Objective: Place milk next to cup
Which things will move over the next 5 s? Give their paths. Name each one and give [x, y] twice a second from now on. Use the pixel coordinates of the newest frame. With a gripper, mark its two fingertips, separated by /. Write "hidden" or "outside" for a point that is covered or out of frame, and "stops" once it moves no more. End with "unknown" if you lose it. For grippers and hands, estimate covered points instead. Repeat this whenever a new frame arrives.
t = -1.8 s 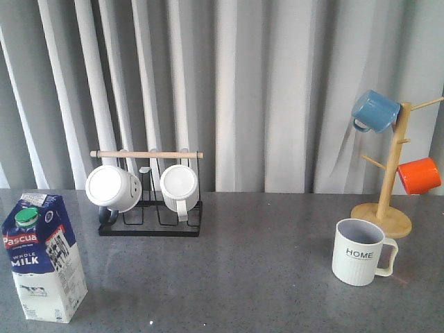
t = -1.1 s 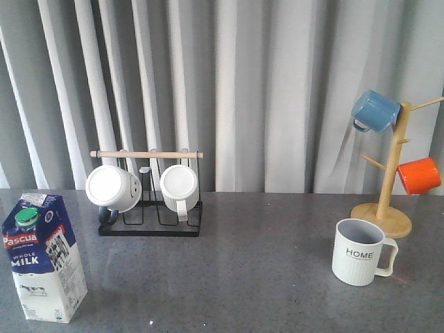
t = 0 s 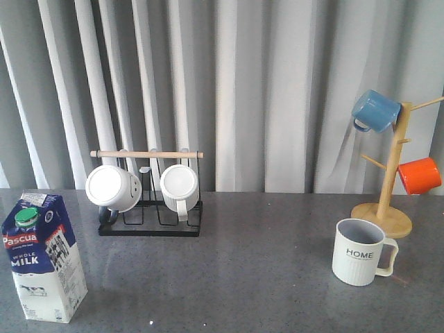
white HOME mug: [363, 252] [363, 252] [363, 252] [363, 252] [363, 252] [363, 252] [363, 252] [363, 252] [342, 248] [283, 251] [255, 272]
robot's right gripper: outside outside [432, 237]/outside [436, 232]/outside [411, 262]/outside [397, 261]/[437, 263] [408, 267]/outside [397, 263]/[435, 265] [393, 256]/[402, 256] [301, 243]/[303, 243] [278, 269]/[283, 268]

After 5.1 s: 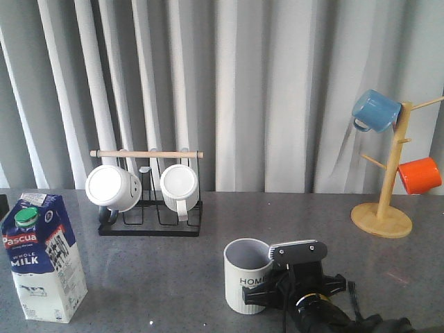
blue and white milk carton: [45, 258] [45, 258] [45, 258] [45, 258] [45, 258] [45, 258] [45, 258] [47, 253] [53, 249] [85, 249] [134, 251]
robot's left gripper: outside outside outside outside outside outside/[15, 161] [14, 211]/[60, 205] [22, 222]/[46, 218] [24, 219]/[45, 216] [79, 207]/[101, 205] [169, 221]/[190, 221]
robot's right gripper: [276, 270]/[284, 269] [286, 282]/[305, 276] [414, 198]/[438, 195] outside outside stops

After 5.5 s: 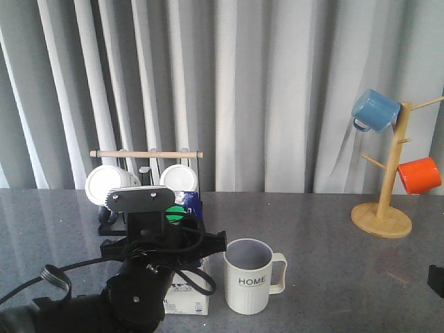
robot's left gripper: [172, 222]/[193, 220] [169, 223]/[191, 222] [170, 224]/[191, 222] [161, 230]/[202, 228] [145, 150]/[165, 148] [138, 90]/[138, 90] [215, 237]/[215, 237] outside outside outside outside

